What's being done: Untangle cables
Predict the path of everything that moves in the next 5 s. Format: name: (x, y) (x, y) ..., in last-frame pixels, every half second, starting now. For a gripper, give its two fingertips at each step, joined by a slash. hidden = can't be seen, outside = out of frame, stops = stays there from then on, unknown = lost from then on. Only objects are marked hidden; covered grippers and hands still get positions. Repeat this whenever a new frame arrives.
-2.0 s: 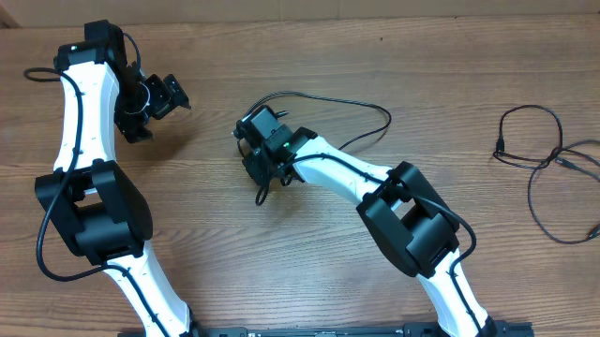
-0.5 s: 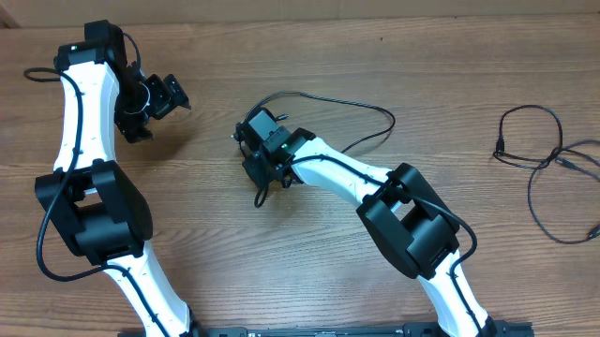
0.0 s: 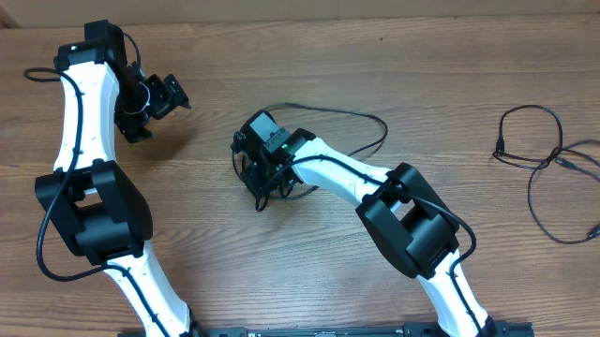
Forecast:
robot's right gripper: (253, 188)/(253, 188) (242, 204)/(257, 191) (269, 200)/(283, 178) (250, 212)/(260, 192) (252, 203)/(258, 191) (256, 198)/(259, 192) (254, 193)/(254, 193) (254, 193)/(254, 193) (256, 194)/(256, 194) (249, 189)/(249, 189) (240, 167)/(240, 167)

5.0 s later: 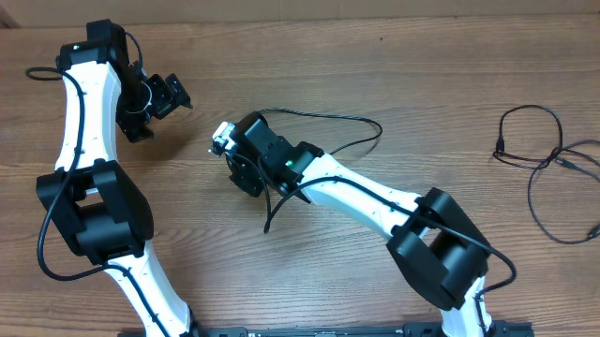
black cable with slim plugs: (296, 149) (296, 151) (296, 153) (296, 155) (296, 156) (298, 155) (300, 157) (304, 159) (309, 161) (315, 150) (313, 147)
robot's right gripper: (240, 167)/(240, 167) (243, 186)/(262, 158) (262, 188)/(282, 163) (265, 191)/(268, 187) (262, 195)/(265, 192) (262, 196)/(262, 196) (265, 199)/(266, 199) (265, 201)/(265, 200) (280, 203)/(280, 203) (326, 157)/(326, 157) (311, 138)/(311, 138)

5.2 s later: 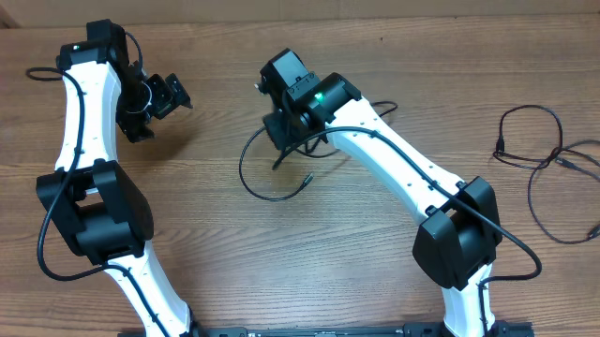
black cable with slim plugs: (309, 147) (294, 143) (293, 144) (293, 144) (293, 144) (293, 144) (309, 148) (334, 155) (353, 155) (360, 154) (361, 154)
robot's right gripper: (281, 130)/(281, 130) (269, 111)/(269, 111) (238, 117)/(267, 125) (238, 110)/(269, 116) (233, 69)/(276, 82) (222, 80)/(259, 99) (208, 111)/(239, 123) (245, 154)/(276, 163) (269, 183)/(302, 184) (288, 191)/(328, 180) (300, 174)/(337, 157)

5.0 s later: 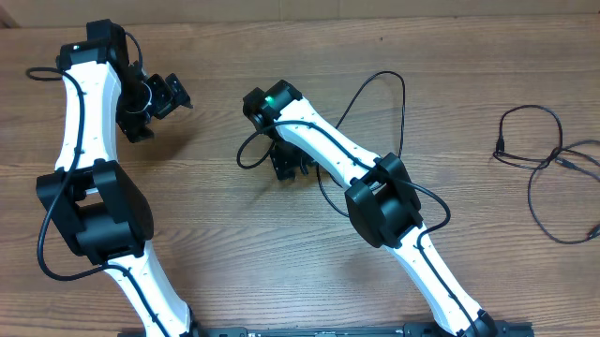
black cable with slim plugs: (361, 154) (364, 153) (367, 153) (367, 153) (367, 153) (367, 153) (367, 153) (367, 152) (367, 152) (372, 154) (382, 157)
robot's right gripper: (300, 174)/(337, 157) (316, 163)/(349, 151) (329, 159)/(347, 155) (328, 158)/(344, 155) (328, 158)/(343, 156) (333, 162)/(339, 161) (327, 163)/(337, 163) (321, 164)/(334, 163) (321, 163)/(332, 164) (330, 166)/(330, 166) (346, 161)/(346, 161)

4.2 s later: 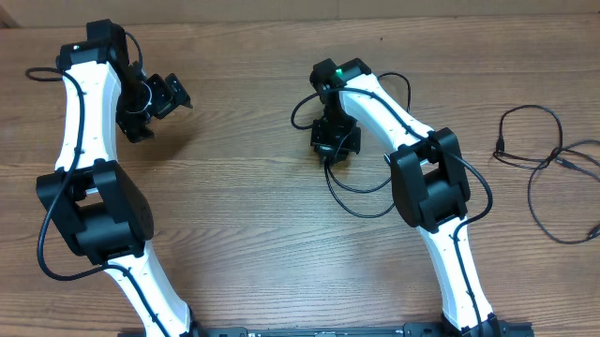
black cable with slim plugs: (367, 152) (376, 155) (386, 158) (414, 156) (453, 152) (452, 146) (442, 143) stops
robot's left gripper: (157, 135)/(190, 107) (157, 135)/(190, 107) (157, 135)/(190, 107) (157, 135)/(190, 107) (157, 135)/(190, 107) (157, 135)/(190, 107) (157, 135)/(190, 107) (157, 135)/(190, 107) (157, 135)/(190, 107) (157, 135)/(190, 107) (144, 126)/(179, 95)
robot's right gripper: (328, 165)/(331, 165) (331, 166)/(331, 166) (361, 137)/(361, 137) (423, 116)/(423, 116) (513, 116)/(513, 116) (519, 118)/(566, 149) (509, 113)/(554, 145) stops

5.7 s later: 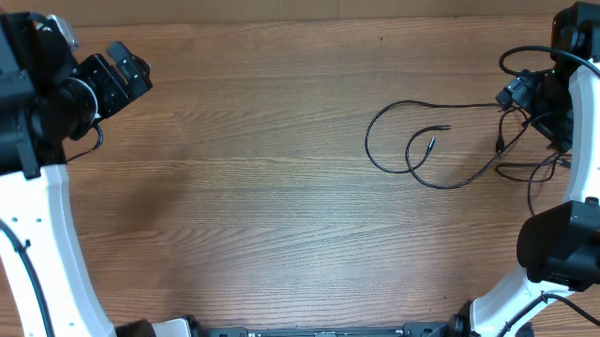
robot's left gripper: (100, 104)/(144, 69) (87, 143)/(136, 106) (112, 168)/(159, 136) (158, 190)/(195, 163) (179, 211)/(212, 187) (183, 216)/(216, 195) (183, 212)/(216, 194) (184, 215)/(217, 201) (185, 222)/(219, 208) (188, 228)/(223, 214) (189, 235)/(224, 221)

